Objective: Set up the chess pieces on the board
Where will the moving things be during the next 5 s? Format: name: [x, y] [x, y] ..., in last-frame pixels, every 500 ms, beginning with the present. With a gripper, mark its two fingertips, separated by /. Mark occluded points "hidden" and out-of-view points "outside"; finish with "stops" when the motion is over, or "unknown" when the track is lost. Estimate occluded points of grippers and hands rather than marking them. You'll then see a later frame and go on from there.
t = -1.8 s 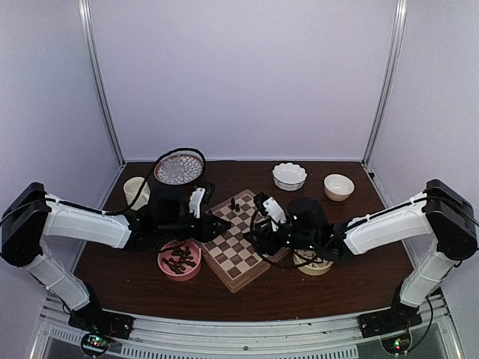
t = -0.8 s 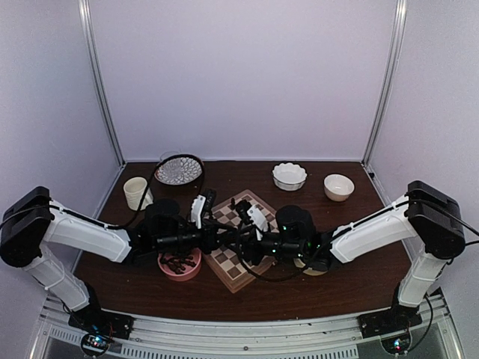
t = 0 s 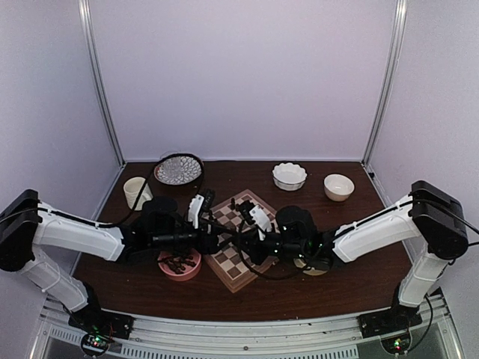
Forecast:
dark chess piece: hidden hidden hidden hidden hidden hidden [238, 233] [241, 229] [242, 224] [242, 217] [242, 210]
robot's left gripper: [227, 229]/[237, 235] [233, 227]/[242, 233] [235, 233]/[240, 237] [233, 232]/[239, 236] [232, 231]/[238, 235] [233, 230]/[236, 231] [232, 228]/[234, 229] [234, 224]/[235, 225] [237, 225]/[238, 226] [238, 226]/[239, 226] [212, 208]/[219, 212]
robot's right gripper: [233, 241]/[234, 239] [234, 241]/[235, 239] [236, 243]/[237, 242] [237, 243]/[238, 241] [237, 242]/[238, 240] [236, 241]/[237, 239] [239, 240]/[248, 227] [239, 238]/[247, 225] [241, 234]/[244, 229] [245, 232]/[246, 230] [241, 214]/[242, 212]

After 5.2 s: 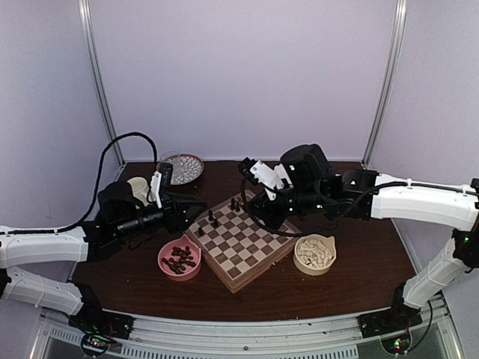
dark chess piece: [242, 207] [245, 230] [232, 248] [224, 248] [218, 245] [212, 246] [212, 241] [213, 235] [212, 234] [213, 234] hidden
robot's left gripper: [197, 199]/[206, 206] [208, 225]/[215, 246] [214, 232]/[217, 257] [216, 237]/[218, 260] [218, 243]/[218, 255] [217, 244]/[217, 251] [212, 237]/[214, 243] [211, 233]/[212, 239] [209, 232]/[211, 238] [209, 230]/[211, 239] [191, 204]/[211, 230]
robot's right gripper: [246, 209]/[247, 208] [252, 236]/[253, 235] [239, 253]/[240, 252] [232, 253]/[232, 252] [226, 250]/[227, 250] [220, 251]/[223, 249] [220, 234]/[225, 229] [216, 228]/[221, 223] [215, 236]/[219, 233] [217, 235]/[217, 234] [257, 192]/[258, 192]

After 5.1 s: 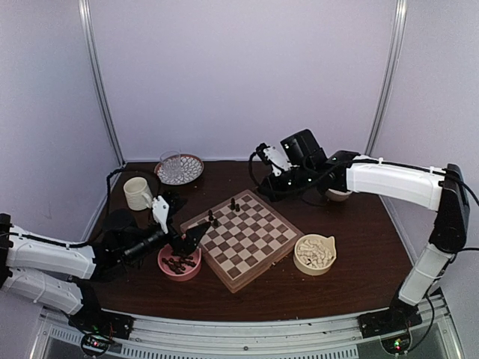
robot's left gripper: [187, 200]/[210, 223] [174, 199]/[201, 211] [171, 203]/[198, 213] [172, 204]/[199, 214] [173, 205]/[200, 215] [175, 205]/[200, 216] [175, 206]/[201, 216] [173, 205]/[199, 215] [173, 218]/[188, 224] [175, 240]/[185, 245] [175, 248]/[183, 253]
robot's right gripper: [259, 191]/[260, 191] [251, 191]/[252, 190] [250, 201]/[251, 200] [245, 199]/[246, 198] [243, 200]/[246, 198] [243, 200]/[245, 198] [242, 199]/[244, 198] [243, 203]/[248, 199] [244, 194]/[250, 191] [254, 226]/[260, 222] [256, 222]/[261, 218]

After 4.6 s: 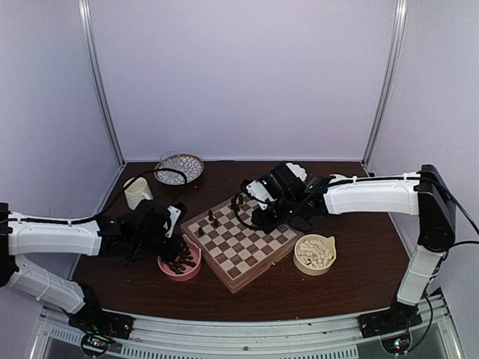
robot's left gripper: [176, 240]/[185, 245] [175, 252]/[184, 257] [171, 255]/[182, 262] [164, 250]/[175, 256] [162, 253]/[176, 254] [166, 252]/[177, 250] [168, 258]/[179, 255] [177, 262]/[184, 259] [177, 263]/[182, 261] [169, 255]/[174, 254] [172, 252]/[176, 253]

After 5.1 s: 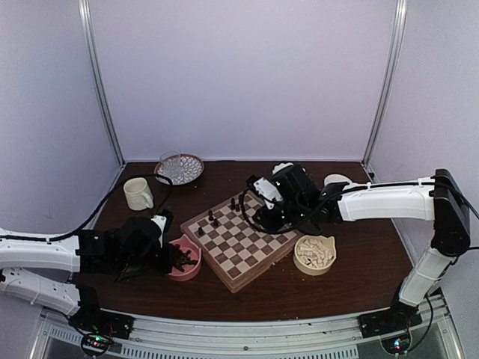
dark chess piece: [186, 254] [192, 254] [201, 260] [204, 263] hidden hidden [211, 247] [217, 238] [205, 251] [205, 249] [218, 237]
robot's left gripper: [176, 251]/[180, 253] [190, 257]/[193, 261] [197, 265]/[199, 269] [202, 267]/[203, 271] [202, 267]/[203, 271] [201, 265]/[203, 269] [199, 255]/[200, 257] [190, 250]/[198, 263] [193, 251]/[199, 264] [197, 256]/[198, 260] [195, 256]/[196, 258]
robot's right gripper: [253, 220]/[258, 216] [226, 240]/[230, 237] [209, 258]/[214, 253] [205, 263]/[209, 259] [203, 265]/[206, 263] [204, 261]/[205, 260] [224, 235]/[225, 234] [224, 230]/[225, 230] [212, 244]/[213, 243] [211, 245]/[212, 244] [216, 240]/[217, 239]

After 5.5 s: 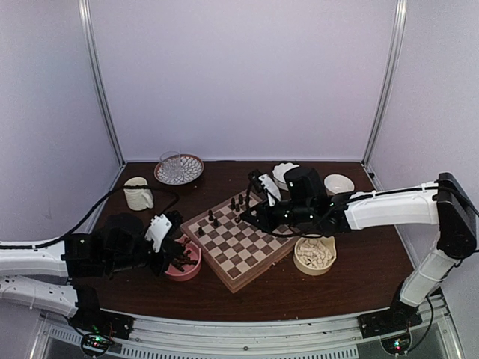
dark chess piece: [239, 218] [246, 210] [253, 202] [250, 198] [246, 197] stops
dark chess piece: [185, 242] [197, 247] [210, 252] [213, 254] [213, 254] [213, 254] [213, 254] [213, 254] [218, 256] [224, 251] [228, 248]
robot's left gripper: [181, 246]/[183, 248] [190, 247]/[191, 248] [207, 259]/[208, 260] [208, 258]/[209, 259] [207, 258]/[209, 259] [207, 258]/[208, 260] [207, 258]/[208, 260] [207, 259]/[209, 260] [213, 260]/[214, 261] [223, 255]/[224, 256] [224, 245]/[225, 246]
robot's right gripper: [241, 218]/[243, 216] [255, 213]/[258, 212] [256, 200]/[258, 199] [251, 196]/[253, 195] [249, 196]/[251, 195] [249, 195]/[251, 194] [248, 194]/[250, 193] [245, 194]/[252, 190] [250, 190]/[258, 186] [268, 222]/[276, 215] [261, 219]/[271, 211]

